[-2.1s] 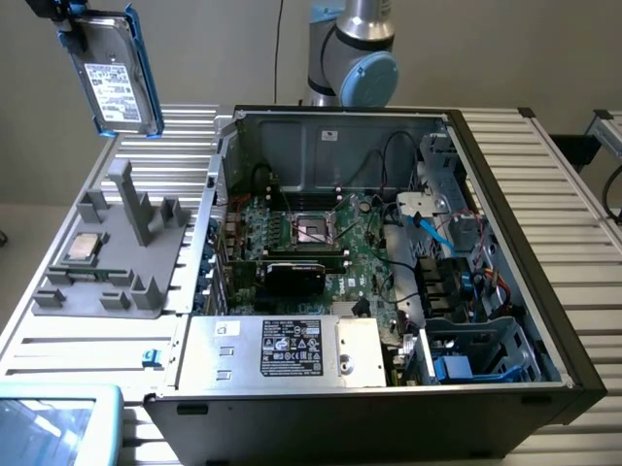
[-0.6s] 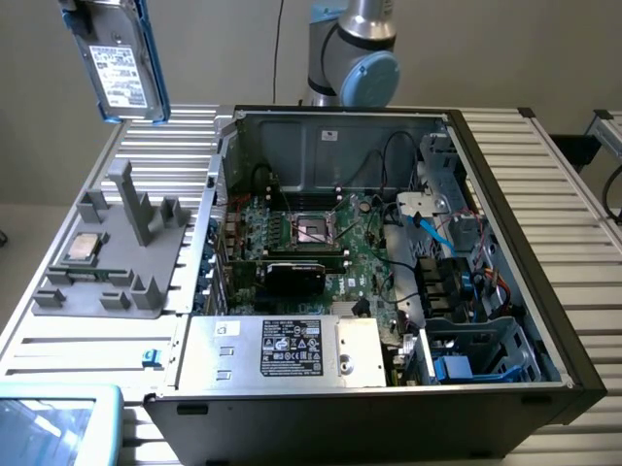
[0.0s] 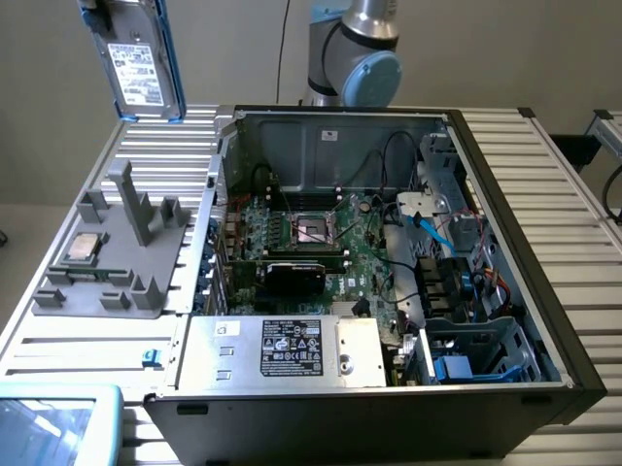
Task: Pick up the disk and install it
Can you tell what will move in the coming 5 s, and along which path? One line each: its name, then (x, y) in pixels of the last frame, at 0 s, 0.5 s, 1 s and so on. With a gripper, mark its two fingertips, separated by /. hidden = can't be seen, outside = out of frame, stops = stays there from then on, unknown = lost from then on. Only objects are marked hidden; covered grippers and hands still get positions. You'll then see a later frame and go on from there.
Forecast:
hard disk in blue caddy: (139, 55) (153, 54) (166, 53) (180, 51) (186, 45) (192, 39) (193, 43) (193, 48) (204, 50) (215, 52) (226, 55)
black robot gripper: (101, 32)/(108, 22) (116, 31)/(122, 21) (131, 29)/(137, 20) (146, 28)/(151, 18) (153, 21)/(157, 12) (159, 15)/(164, 5) (160, 18)/(165, 9) (160, 22)/(165, 13) (171, 25)/(176, 15) (183, 27)/(187, 17) (194, 29)/(198, 20)

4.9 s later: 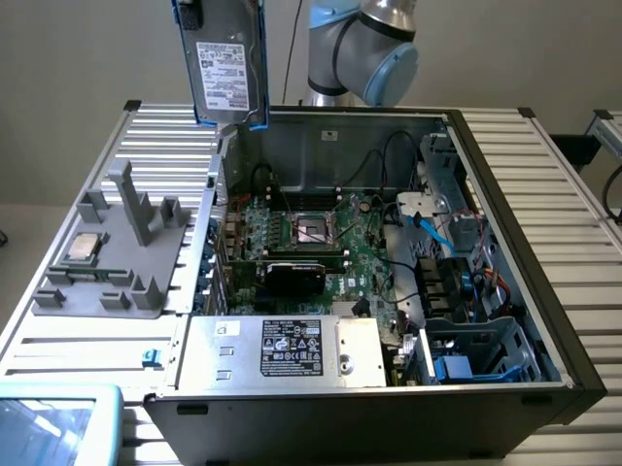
hard disk in blue caddy: (224, 54) (237, 55) (251, 56) (265, 57) (277, 60) (289, 64) (299, 69) (308, 74) (317, 79) (328, 83) (341, 87)
black robot gripper: (191, 29)/(195, 19) (206, 30)/(209, 20) (220, 31)/(223, 21) (234, 32)/(237, 22) (248, 34)/(250, 24) (260, 38)/(261, 28) (270, 43)/(271, 32) (279, 48)/(280, 36) (288, 52)/(289, 41) (300, 57)/(300, 45) (313, 61)/(313, 49)

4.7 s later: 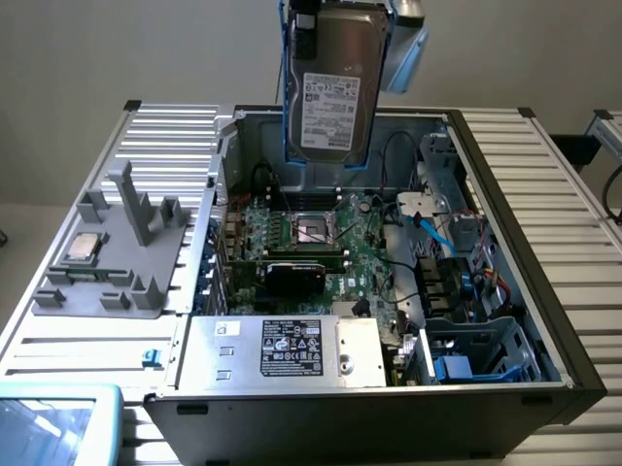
hard disk in blue caddy: (333, 84) (347, 89) (352, 92) (352, 92) (360, 97) (368, 102) (376, 107) (384, 113) (394, 119) (405, 126) (416, 133)
black robot gripper: (305, 58)/(305, 47) (319, 62)/(319, 50) (325, 64)/(325, 52) (325, 65)/(325, 52) (333, 71)/(332, 57) (341, 76)/(340, 63) (348, 82)/(348, 68) (356, 87)/(356, 73) (367, 94)/(365, 79) (378, 101)/(376, 86) (390, 109)/(387, 93)

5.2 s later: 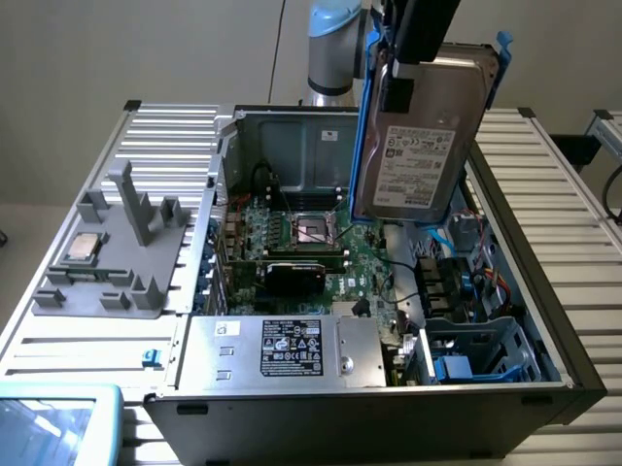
hard disk in blue caddy: (421, 136) (437, 144) (453, 152) (470, 160) (487, 168) (504, 177) (521, 187) (535, 196) (545, 204) (546, 204) (552, 206)
black robot gripper: (395, 112)/(392, 96) (411, 121)/(408, 105) (428, 129)/(423, 112) (446, 137)/(441, 120) (465, 147)/(459, 129) (483, 157)/(476, 138) (502, 167)/(493, 148) (517, 176)/(508, 157) (529, 185)/(519, 165) (530, 186)/(520, 166) (535, 188)/(525, 167)

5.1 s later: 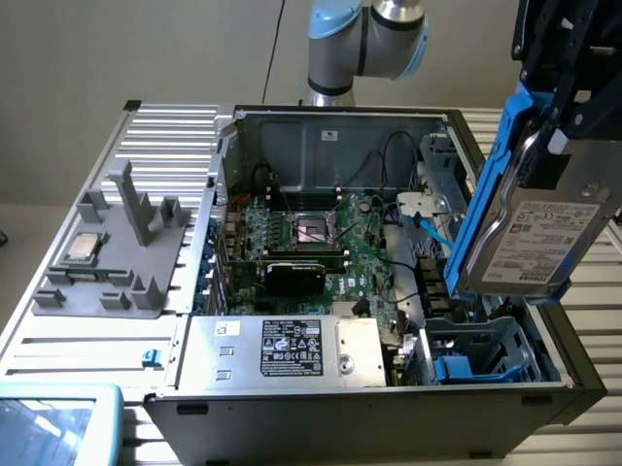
hard disk in blue caddy: (554, 207) (560, 219) (560, 231) (556, 244) (549, 253) (545, 259) (543, 262) (541, 264) (537, 266) (534, 268) (530, 271)
black robot gripper: (537, 188)/(528, 168) (544, 202)/(534, 180) (544, 216)/(534, 194) (538, 230)/(529, 209) (532, 241)/(522, 219) (528, 247)/(518, 225) (525, 250)/(516, 229) (524, 253)/(514, 232) (521, 255)/(511, 234) (517, 258)/(508, 237) (513, 260)/(504, 240)

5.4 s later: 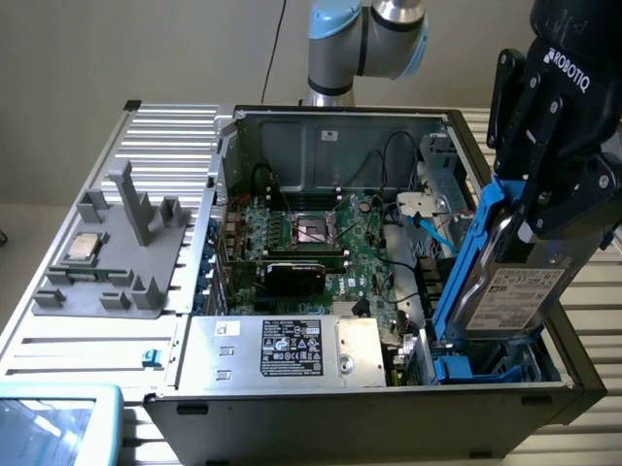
hard disk in blue caddy: (527, 273) (526, 274) (525, 274) (524, 275) (523, 277) (519, 282) (515, 284) stops
black robot gripper: (510, 262)/(502, 242) (509, 263)/(500, 243) (508, 264)/(499, 243) (507, 265)/(498, 244) (506, 266)/(498, 246) (502, 272)/(494, 252) (499, 275)/(490, 255) stops

